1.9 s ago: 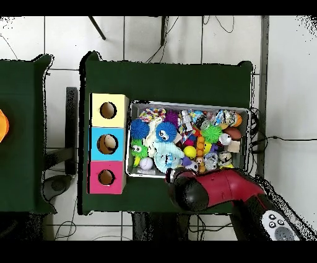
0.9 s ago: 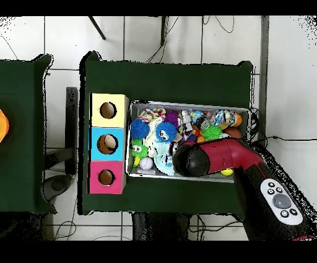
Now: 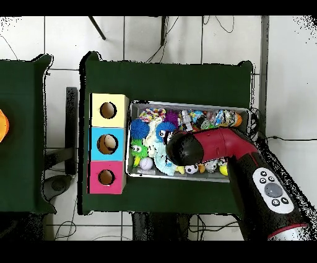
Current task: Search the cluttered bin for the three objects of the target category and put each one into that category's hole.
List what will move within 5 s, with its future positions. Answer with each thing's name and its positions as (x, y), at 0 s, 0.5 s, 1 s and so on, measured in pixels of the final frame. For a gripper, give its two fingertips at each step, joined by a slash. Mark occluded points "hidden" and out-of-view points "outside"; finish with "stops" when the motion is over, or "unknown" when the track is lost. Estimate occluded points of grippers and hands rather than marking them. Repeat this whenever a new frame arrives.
gripper: (173, 134)/(183, 135) (166, 133)/(176, 134) (172, 130)/(182, 131) (181, 131)/(191, 132) (181, 132)/(191, 134) (181, 143)/(191, 145) (188, 150)/(197, 151) (181, 153)/(190, 153) (178, 151)/(187, 151) (178, 149)/(187, 149) (182, 145)/(191, 146)

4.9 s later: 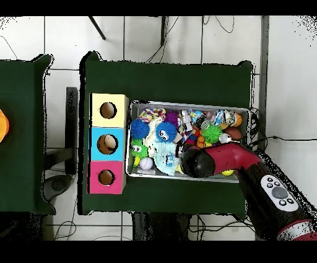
gripper: (181, 146)/(190, 147) (183, 143)/(192, 144) (178, 141)/(187, 141) (176, 141)/(184, 142) (176, 141)/(185, 141) (177, 141)/(185, 142) (177, 141)/(185, 142) (177, 141)/(186, 141) (177, 141)/(186, 141) (183, 141)/(183, 141) (183, 141)/(183, 141)

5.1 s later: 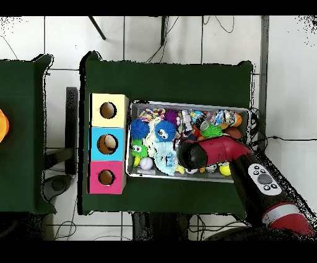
gripper: (183, 141)/(183, 141) (184, 139)/(184, 139) (189, 142)/(189, 142) (194, 140)/(194, 140) (184, 140)/(184, 140) (177, 140)/(177, 140) (172, 139)/(181, 141) (172, 140)/(181, 142) (182, 139)/(190, 141) (192, 132)/(201, 135) (187, 129)/(195, 131)

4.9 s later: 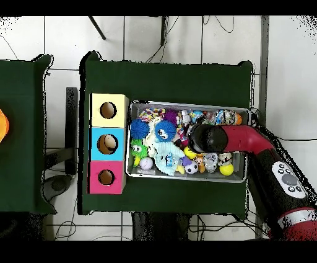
gripper: (188, 129)/(197, 132) (182, 128)/(191, 130) (183, 130)/(192, 132) (182, 131)/(191, 133) (179, 133)/(188, 135) (176, 134)/(185, 136) (176, 136)/(184, 137) (176, 135)/(184, 137) (181, 135)/(181, 135) (181, 135)/(181, 135) (185, 133)/(185, 133)

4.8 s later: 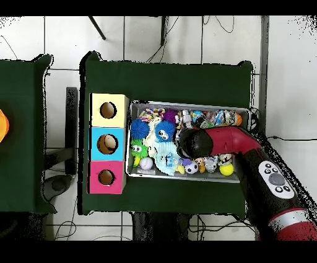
polka-dot sock: (183, 130) (183, 128) (182, 126) (166, 126) (148, 129) (138, 129) (130, 131) (119, 134) (106, 136) (103, 132) (105, 126)
gripper: (183, 134)/(183, 134) (189, 132)/(189, 132) (191, 128)/(191, 128) (167, 128)/(167, 128) (144, 131)/(144, 131) (139, 132)/(139, 132) (133, 132)/(133, 132) (118, 140)/(118, 140) (104, 141)/(104, 141) (100, 132)/(100, 132) (100, 117)/(100, 117)

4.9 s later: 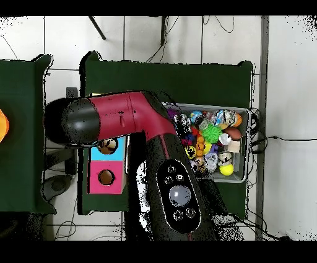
polka-dot sock: (105, 127) (106, 123) (108, 121) (104, 119) (105, 117) (106, 116) (111, 113) (116, 112) (117, 112) (113, 113) (108, 113)
gripper: (99, 119)/(99, 119) (106, 108)/(106, 108) (110, 105)/(110, 105) (100, 106)/(100, 106) (101, 103)/(101, 103) (108, 104)/(108, 104) (119, 100)/(119, 100) (127, 98)/(127, 98) (126, 101)/(126, 101) (121, 99)/(121, 99) (112, 100)/(112, 100)

